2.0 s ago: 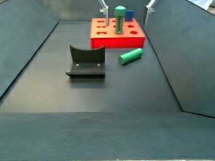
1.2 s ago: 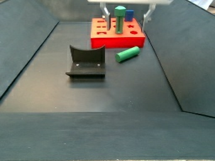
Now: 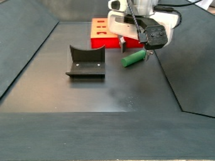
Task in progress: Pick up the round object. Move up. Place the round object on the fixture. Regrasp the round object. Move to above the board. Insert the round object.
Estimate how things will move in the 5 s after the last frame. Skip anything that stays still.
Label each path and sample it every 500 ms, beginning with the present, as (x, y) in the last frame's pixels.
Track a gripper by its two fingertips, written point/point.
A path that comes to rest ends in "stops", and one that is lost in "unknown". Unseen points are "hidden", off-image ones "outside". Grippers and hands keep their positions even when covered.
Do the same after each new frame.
green round cylinder: (134, 58) (135, 60) (137, 61) (140, 64) (141, 64) (143, 57) (146, 43) (150, 27) (148, 17) (134, 20) (121, 22)
gripper: (124, 52)/(144, 59) (130, 59)/(149, 68) (133, 63)/(145, 68) (136, 64)/(145, 68) (137, 65)/(146, 69) (138, 58)/(147, 62) (140, 46)/(150, 50) (144, 29)/(155, 33) (143, 19)/(155, 22) (127, 23)/(139, 24) (114, 26)/(126, 26)

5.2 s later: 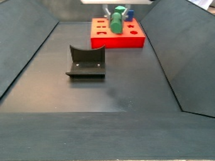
green round cylinder: (116, 23) (100, 14) (91, 12) (86, 15) (88, 33) (87, 51) (85, 57) stops
gripper: (110, 26)/(121, 27) (94, 18)/(107, 19) (84, 15)/(97, 16) (79, 15)/(92, 15) (82, 34)/(93, 34) (82, 53)/(92, 53) (74, 51)/(98, 51) (70, 35)/(97, 35) (69, 14)/(97, 13) (70, 5)/(98, 3) (70, 7)/(98, 4)

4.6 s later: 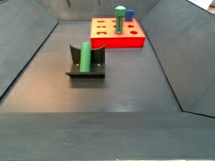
green round cylinder: (85, 57) (85, 57) (85, 57) (85, 57) (85, 57) (85, 57) (85, 57) (85, 55) (85, 47) (84, 39) (77, 15)
gripper: (70, 5)/(98, 3) (70, 7)/(98, 4) (70, 7)/(99, 4) (70, 5)/(100, 4) (70, 4)/(100, 3) (73, 18)/(101, 15) (76, 37)/(102, 35) (77, 52)/(101, 50) (83, 52)/(94, 51) (78, 35)/(90, 33) (70, 11)/(85, 11)

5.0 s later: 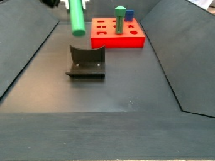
green round cylinder: (77, 15) (70, 1) hidden hidden hidden hidden hidden (117, 0) (118, 6) (118, 11) (118, 16)
gripper: (70, 11)/(85, 11) outside outside outside outside outside outside outside outside (116, 7)/(124, 8) (113, 11)/(121, 12)

